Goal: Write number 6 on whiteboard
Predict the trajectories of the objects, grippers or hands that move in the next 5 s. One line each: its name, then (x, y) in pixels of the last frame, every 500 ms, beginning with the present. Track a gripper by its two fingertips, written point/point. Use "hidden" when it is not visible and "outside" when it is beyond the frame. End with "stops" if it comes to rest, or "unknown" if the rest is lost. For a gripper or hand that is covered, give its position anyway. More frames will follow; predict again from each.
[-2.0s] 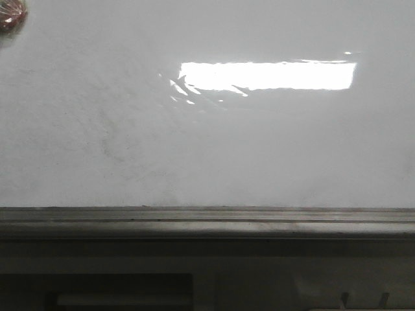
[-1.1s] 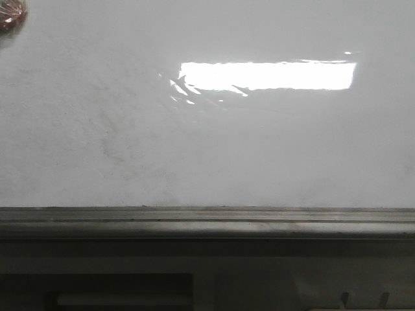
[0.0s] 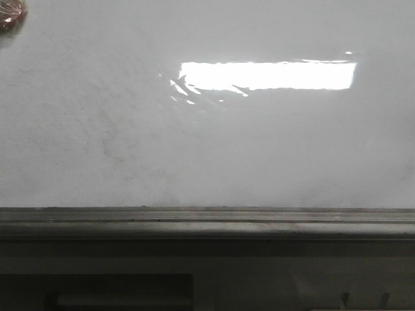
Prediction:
black marker with taped red magnet: (1, 13) (1, 13) (1, 13) (7, 10) (27, 1) (98, 11) (133, 27) (151, 22) (229, 5) hidden hidden
left gripper: outside outside outside (9, 24)/(3, 14) (26, 20)/(15, 8) (93, 50)/(78, 28) (127, 76)/(111, 50) (131, 73)/(115, 47) outside outside outside
right gripper: outside outside outside outside (403, 27)/(412, 6) outside outside (188, 0)/(182, 0) outside outside outside

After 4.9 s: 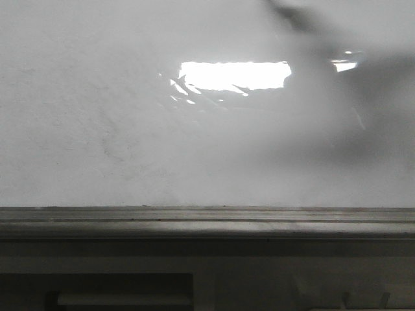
black marker with taped red magnet: hidden hidden (292, 25) (267, 21) (250, 18) (243, 15) (233, 10) (130, 2) (76, 17) (69, 28) (65, 26)
left gripper: outside outside outside outside outside outside (234, 43)/(213, 20) (147, 13)/(125, 5) (92, 35)/(72, 24) (83, 58)/(64, 38) (88, 48)/(65, 29)

